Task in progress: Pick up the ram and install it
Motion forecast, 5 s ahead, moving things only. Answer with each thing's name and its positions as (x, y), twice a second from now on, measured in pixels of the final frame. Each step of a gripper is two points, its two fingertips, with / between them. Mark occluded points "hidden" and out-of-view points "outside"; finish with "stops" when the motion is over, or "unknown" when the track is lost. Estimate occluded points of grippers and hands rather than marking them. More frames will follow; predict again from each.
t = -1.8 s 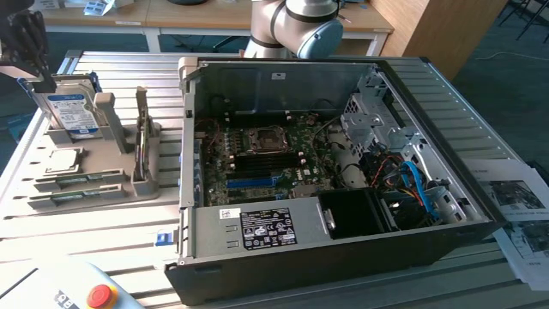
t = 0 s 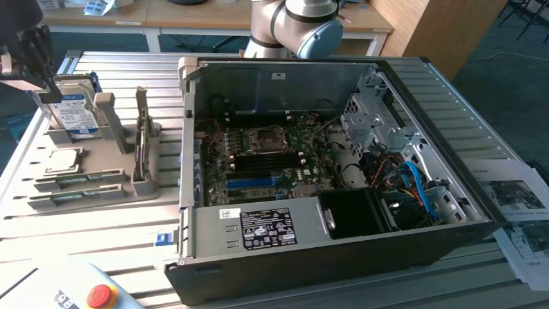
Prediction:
black two-finger gripper: (51, 102)/(54, 97) (53, 105)/(55, 99) (54, 107)/(56, 102) (55, 109)/(57, 104) (56, 111)/(59, 106) (57, 113)/(60, 108) stops

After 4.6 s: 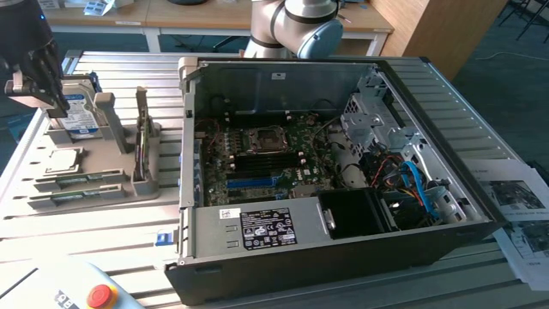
black two-finger gripper: (57, 117)/(61, 109) (57, 117)/(61, 109) (57, 117)/(61, 109) (57, 117)/(61, 109) (57, 119)/(60, 111) (55, 122)/(59, 114) (53, 126)/(57, 118) (51, 130)/(55, 122) (49, 134)/(54, 125) (48, 138)/(52, 129) (46, 143)/(50, 133)

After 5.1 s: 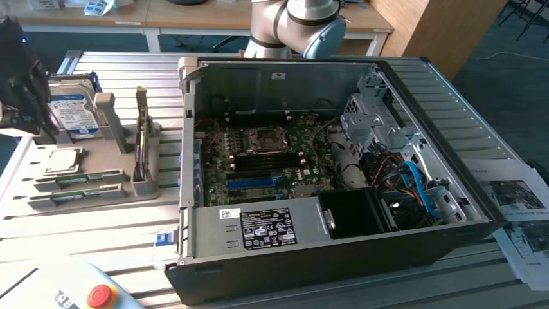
black two-finger gripper: (45, 143)/(50, 134) (45, 145)/(49, 135) (45, 146)/(50, 136) (48, 150)/(52, 140) (51, 153)/(54, 144) (53, 156)/(56, 147) (56, 161)/(59, 151) (59, 165)/(62, 155) (61, 167)/(64, 157) (64, 168)/(68, 159) (67, 168)/(70, 159)

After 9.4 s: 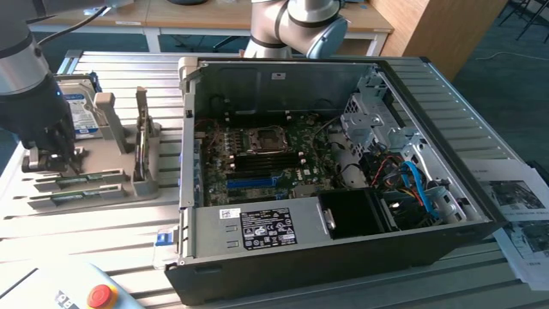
black two-finger gripper: (70, 176)/(73, 167) (73, 176)/(75, 167) (74, 177)/(77, 167) (75, 178)/(77, 168) (75, 179)/(78, 170) (76, 180)/(79, 171) stops

